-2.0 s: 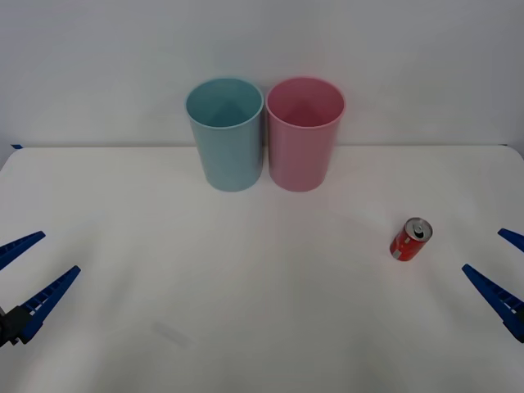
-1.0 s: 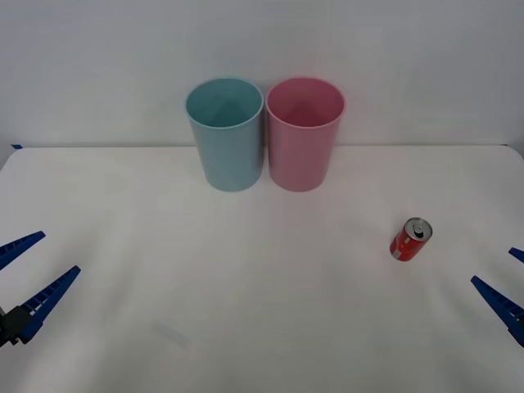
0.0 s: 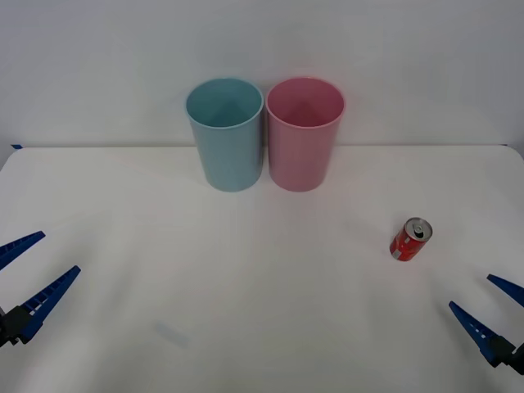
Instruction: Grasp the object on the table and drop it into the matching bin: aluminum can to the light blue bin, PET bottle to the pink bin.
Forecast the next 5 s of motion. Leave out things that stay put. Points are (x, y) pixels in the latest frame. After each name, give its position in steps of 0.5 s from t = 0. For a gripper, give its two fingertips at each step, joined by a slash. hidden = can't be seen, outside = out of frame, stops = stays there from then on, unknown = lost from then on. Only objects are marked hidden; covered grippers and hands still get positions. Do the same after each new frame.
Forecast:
red aluminum can: (411, 239) (411, 239) (411, 239) (411, 239) (411, 239) (410, 239) (406, 238) (403, 237) (404, 237) (401, 227) (396, 194)
robot's right gripper: (458, 305)/(492, 281) (428, 291)/(464, 270) (407, 275)/(445, 257) (395, 260)/(433, 244) (385, 248)/(423, 234) (378, 241)/(417, 228) (387, 236)/(405, 230) (392, 233)/(395, 232) (392, 232)/(395, 231) (387, 224)/(389, 222) (379, 193)/(382, 192)

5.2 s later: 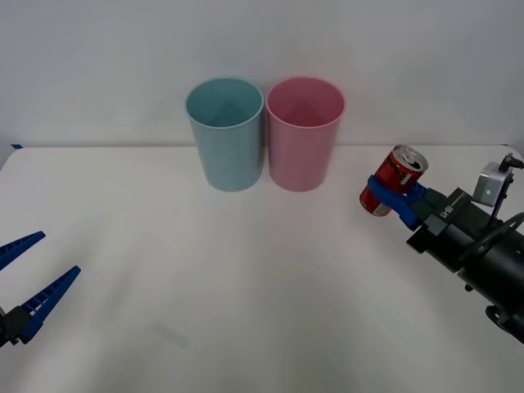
red aluminum can: (394, 181) (366, 137) (311, 101) (269, 73) (249, 74) (240, 99) (233, 120) hidden hidden hidden hidden
robot's right gripper: (376, 177)/(379, 176) (350, 135)/(353, 132) (288, 99)/(291, 97) (257, 73)/(260, 71) (228, 55)/(232, 54) (217, 56)/(220, 54) (202, 61)/(236, 47) (198, 67)/(240, 48) (216, 93)/(255, 68) (258, 139)/(289, 107) (318, 186)/(342, 146)

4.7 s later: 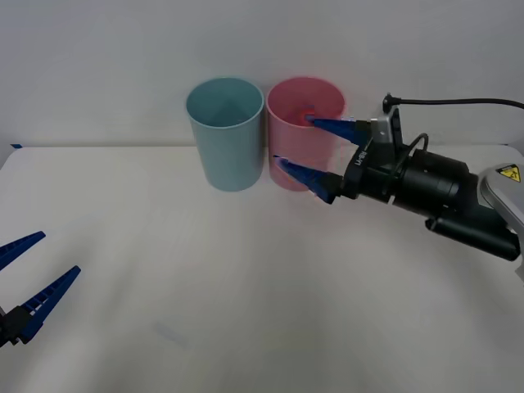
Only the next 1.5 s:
robot's right gripper: (284, 162)/(310, 126) (346, 200)/(370, 159) (403, 229)/(431, 189) (459, 250)/(491, 214)

